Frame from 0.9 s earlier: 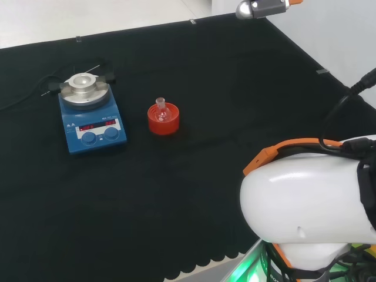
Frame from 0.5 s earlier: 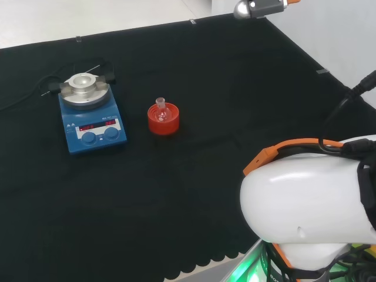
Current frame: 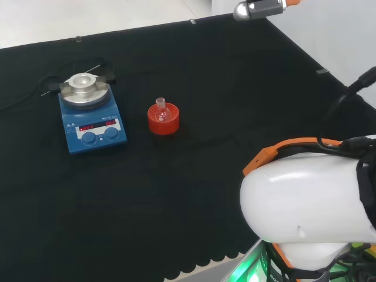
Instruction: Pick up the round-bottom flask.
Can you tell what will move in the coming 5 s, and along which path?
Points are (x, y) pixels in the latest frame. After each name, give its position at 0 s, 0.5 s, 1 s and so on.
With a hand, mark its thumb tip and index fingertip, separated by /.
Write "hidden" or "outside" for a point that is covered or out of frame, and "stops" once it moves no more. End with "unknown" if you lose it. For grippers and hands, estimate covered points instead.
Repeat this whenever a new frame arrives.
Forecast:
robot hand: outside (189, 4)/(193, 0) (192, 21)/(194, 2) (188, 39)/(190, 15) (183, 55)/(185, 30) (184, 63)/(183, 39) (179, 72)/(176, 48) (173, 80)/(170, 57) (169, 89)/(164, 67) (165, 99)/(159, 77) (164, 105)/(158, 83)

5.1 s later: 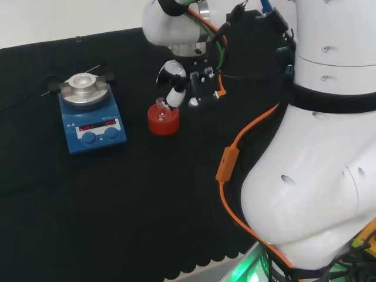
robot hand: (164, 106)/(158, 85) (164, 108)/(159, 88) (164, 110)/(158, 90) (162, 111)/(155, 91) (161, 111)/(154, 93) (161, 112)/(156, 95) (162, 112)/(157, 97) (162, 113)/(158, 99) (162, 111)/(159, 100) (162, 108)/(160, 97) (163, 104)/(160, 94)

